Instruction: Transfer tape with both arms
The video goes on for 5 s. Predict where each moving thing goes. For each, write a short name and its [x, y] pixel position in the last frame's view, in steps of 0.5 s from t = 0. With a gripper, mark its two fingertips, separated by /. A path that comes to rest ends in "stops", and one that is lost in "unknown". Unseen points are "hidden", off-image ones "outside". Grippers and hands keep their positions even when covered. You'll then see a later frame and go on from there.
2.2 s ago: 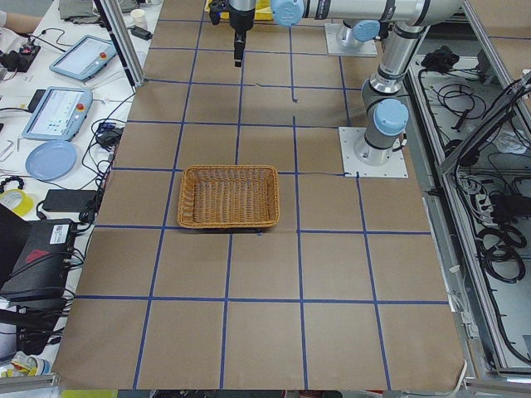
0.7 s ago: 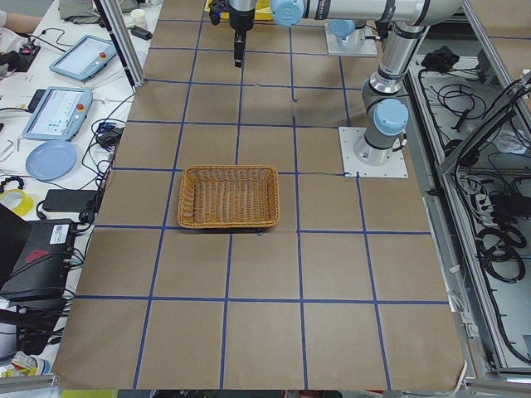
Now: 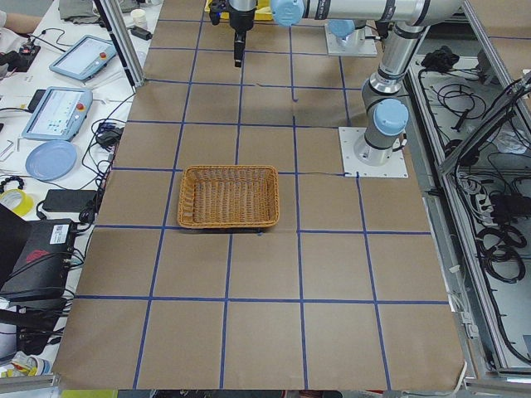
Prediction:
yellow tape roll: hidden hidden hidden hidden hidden [227, 55] [216, 73] [215, 78] stops
left gripper: outside outside outside outside outside [225, 62]/[225, 58] [213, 79]/[214, 74] [211, 82]/[213, 77] outside outside outside
right gripper: [238, 67]/[239, 61] [238, 67]/[239, 61] [238, 67]/[239, 61] [238, 67]/[239, 61] [238, 67]/[239, 61] [238, 67]/[239, 61] [238, 67]/[239, 61] [238, 67]/[239, 61] [234, 69]/[235, 62] [230, 70]/[231, 64] [223, 72]/[225, 66]

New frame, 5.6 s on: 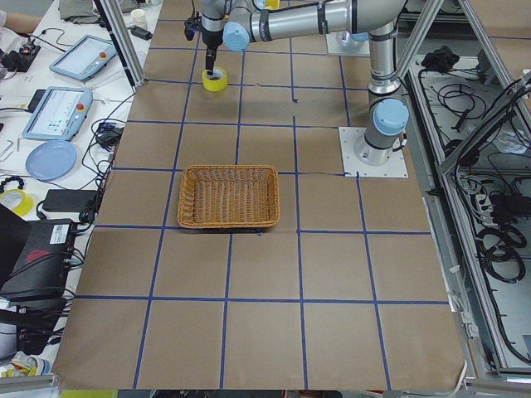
yellow tape roll: [215, 79] [215, 79] [215, 79] [215, 79] [213, 92] [209, 123] [204, 154] [211, 169] [218, 184] [223, 196] [223, 196]
right gripper: [209, 75]/[211, 69] [206, 83]/[209, 75] [205, 87]/[208, 79] [208, 86]/[210, 80] [207, 100]/[209, 95] [201, 133]/[204, 128] [195, 166]/[198, 161] [198, 177]/[202, 170] [200, 188]/[207, 180] [205, 183]/[212, 175] [215, 129]/[219, 121]

